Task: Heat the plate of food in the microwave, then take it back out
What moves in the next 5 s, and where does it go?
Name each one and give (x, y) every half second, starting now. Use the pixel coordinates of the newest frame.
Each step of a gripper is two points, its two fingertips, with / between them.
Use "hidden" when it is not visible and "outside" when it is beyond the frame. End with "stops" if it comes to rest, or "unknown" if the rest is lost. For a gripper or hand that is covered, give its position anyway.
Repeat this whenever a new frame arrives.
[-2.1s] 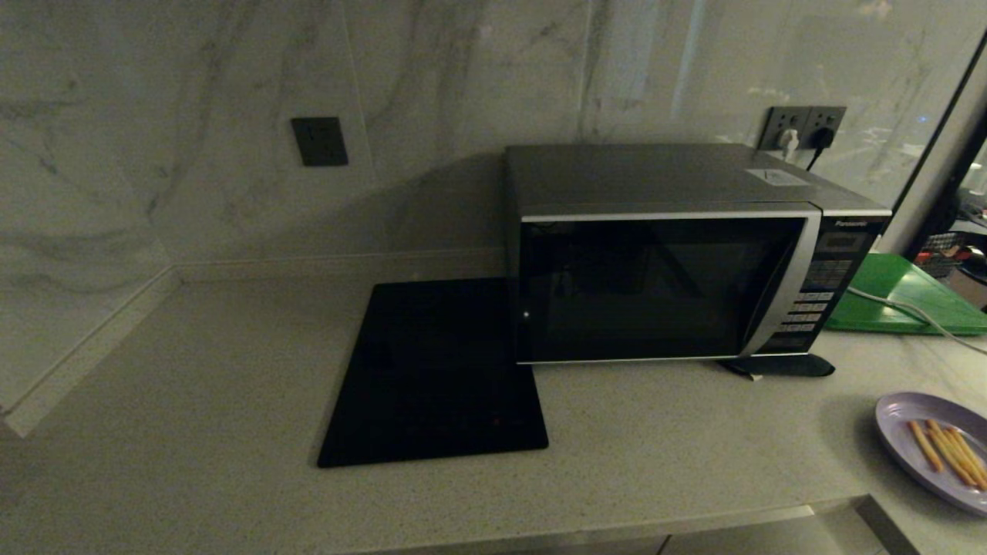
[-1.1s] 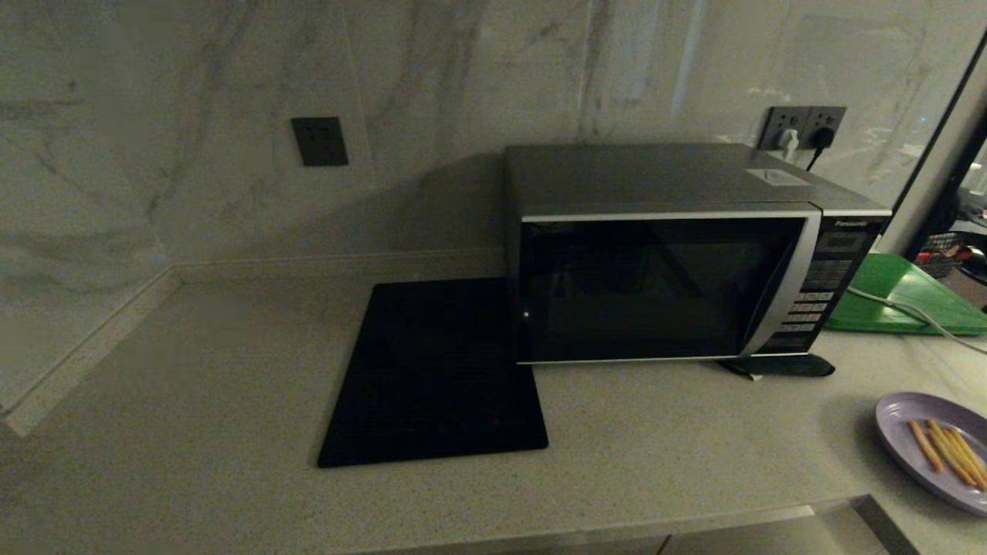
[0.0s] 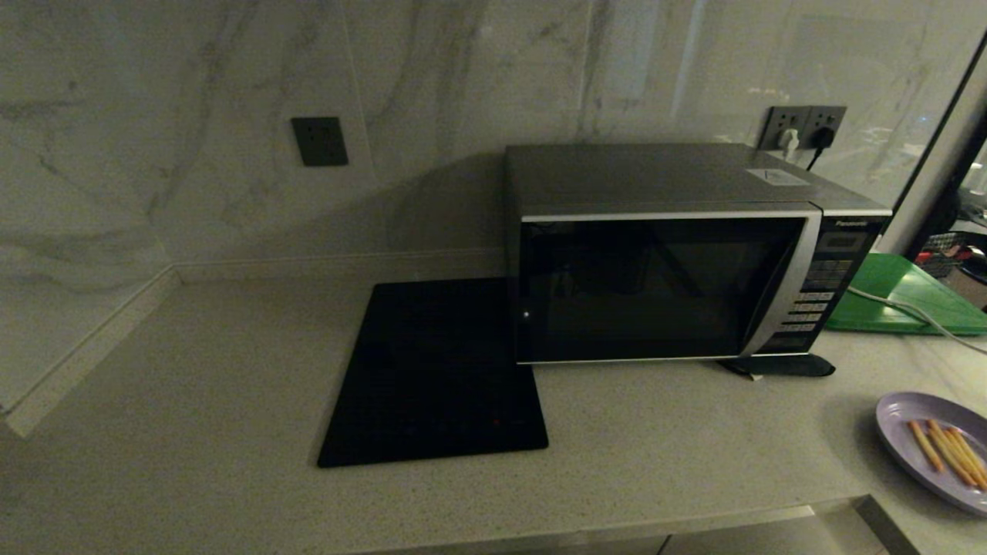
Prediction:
robot's right gripper: outside outside outside outside (929, 333)/(932, 333) (896, 316)/(900, 316) (839, 312)/(909, 318) (802, 308)/(890, 326) (812, 310)/(914, 335) (766, 325)/(859, 348) (741, 330)/(825, 355)

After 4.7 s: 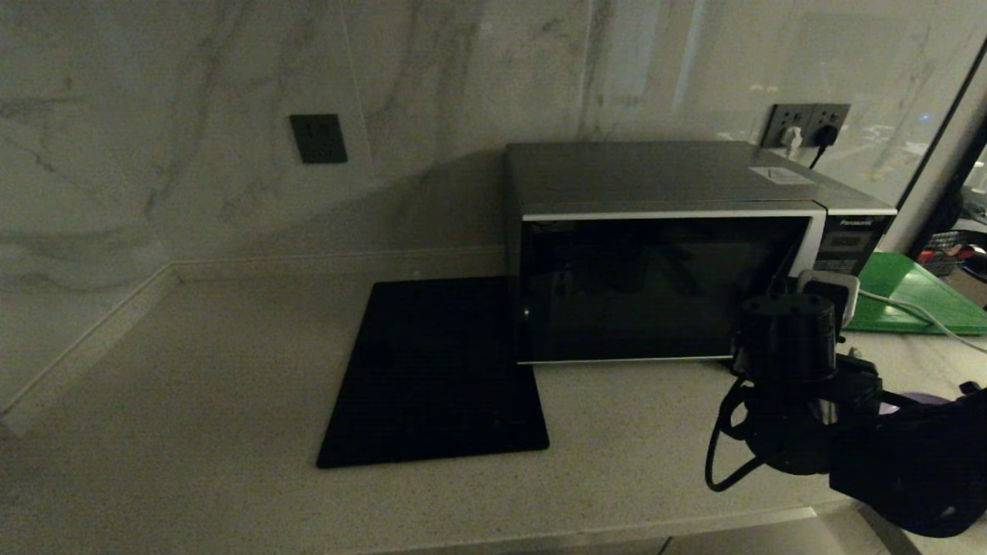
robot's right gripper: (755, 329)/(844, 353) (740, 326)/(822, 350) (759, 312)/(839, 337) (760, 311)/(838, 336) (759, 302)/(834, 325) (759, 307)/(833, 329) (775, 314)/(817, 327) (792, 319)/(803, 323) (804, 327)/(815, 330) (798, 325)/(808, 329) (793, 324)/(808, 328)

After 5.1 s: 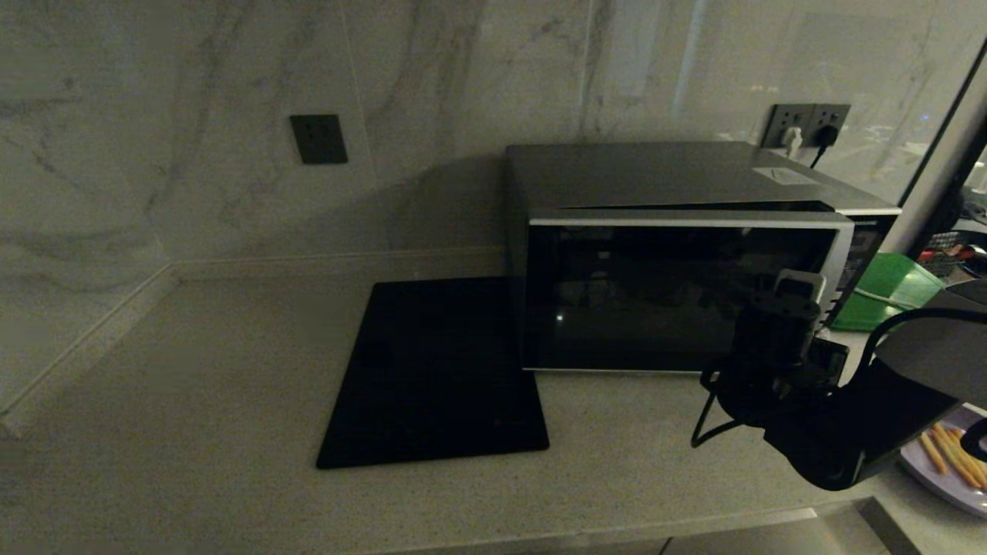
robot's right gripper: (786, 323)/(816, 331) (765, 315)/(826, 332) (733, 297)/(809, 314) (785, 233)/(896, 243) (870, 198)/outside (912, 207)/outside (884, 157)/outside (855, 165)/(888, 167) (824, 180)/(826, 180) (801, 195)/(803, 195) (796, 203)/(798, 203)

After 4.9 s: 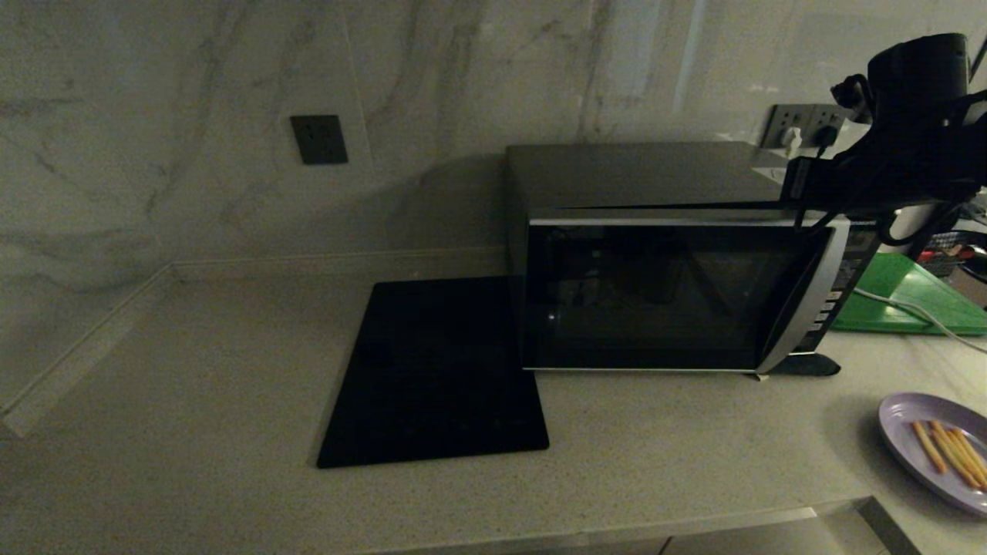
microwave door: (674, 296) (684, 304) (694, 311) (707, 339) (701, 382) (618, 428) (614, 429) (644, 424) stops
robot's right gripper: (795, 200)/(797, 201) (803, 206)/(805, 207) (836, 230)/(839, 230) (846, 268)/(849, 269) (829, 308)/(831, 309) (821, 326)/(823, 326) (770, 389)/(772, 389) (765, 423)/(768, 423) (761, 451)/(763, 450) (761, 462)/(762, 461) (828, 368)/(831, 368)

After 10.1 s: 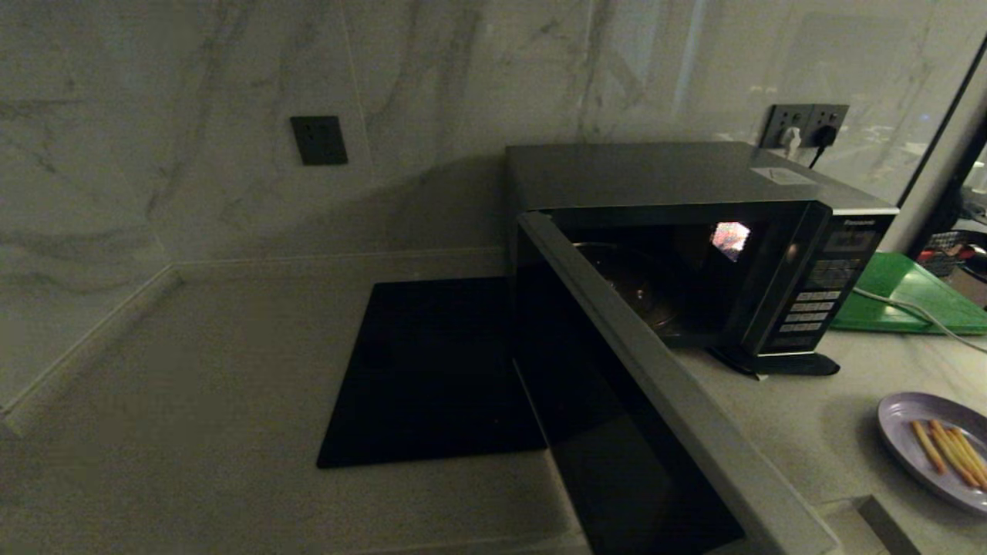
purple plate of fries: (953, 453) (953, 453) (953, 453) (953, 453) (953, 453) (953, 453) (956, 454) (965, 457) stops

